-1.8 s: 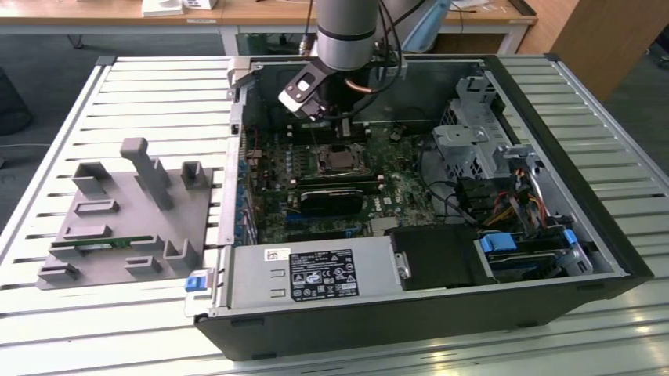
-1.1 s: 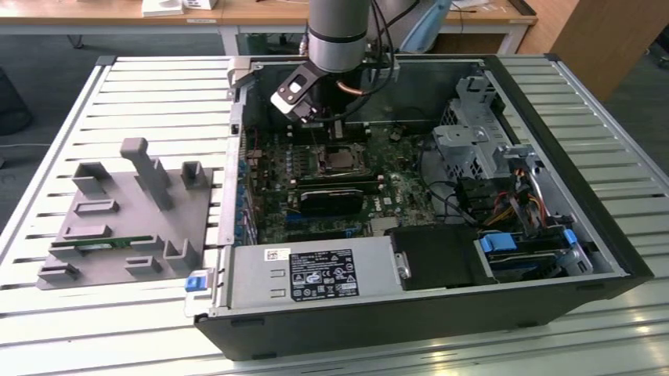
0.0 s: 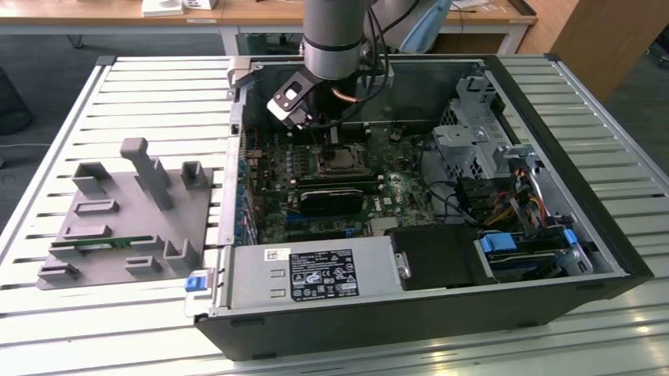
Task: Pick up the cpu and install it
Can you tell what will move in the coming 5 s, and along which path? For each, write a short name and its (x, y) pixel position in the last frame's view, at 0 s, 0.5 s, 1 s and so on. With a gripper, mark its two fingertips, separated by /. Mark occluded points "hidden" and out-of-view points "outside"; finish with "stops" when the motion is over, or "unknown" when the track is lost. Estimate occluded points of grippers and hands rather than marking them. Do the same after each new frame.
gripper: (328, 161)/(327, 161) (327, 162)/(327, 162) (328, 162)/(328, 162) (329, 161)/(329, 161) (329, 159)/(329, 159) (329, 159)/(329, 159) (330, 159)/(330, 159) (333, 159)/(333, 158) (334, 157)/(334, 157) (335, 156)/(335, 156) (341, 156)/(341, 156)

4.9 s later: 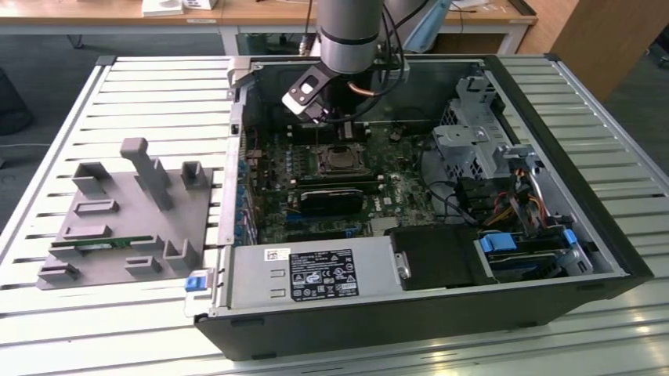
gripper: (340, 156)/(340, 156) (342, 156)/(342, 155) (342, 156)/(342, 155) (343, 153)/(342, 153) (343, 146)/(343, 146) (344, 137)/(344, 137) (345, 127)/(345, 127) stops

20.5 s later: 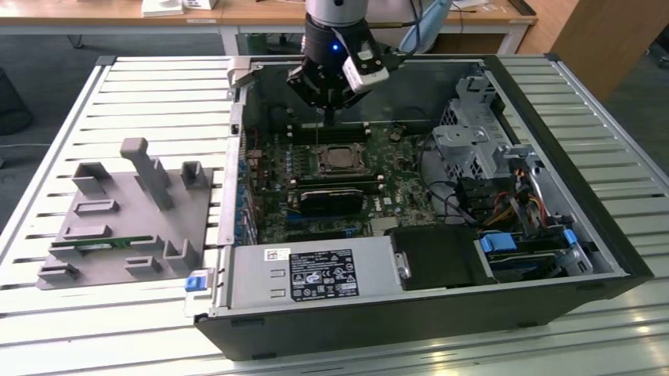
thin metal CPU socket lever: (317, 134) (317, 134) (317, 134) (317, 134) (317, 134) (317, 134) (317, 134) (319, 134) (323, 135) (328, 136) (333, 137)
gripper: (328, 130)/(328, 130) (325, 130)/(325, 130) (322, 131)/(321, 131) (318, 131)/(318, 131) (314, 131)/(313, 131) (311, 130)/(311, 130) (310, 129)/(310, 129) (314, 128)/(313, 128) (324, 128)/(323, 128) (332, 128)/(331, 128) (331, 129)/(331, 129)

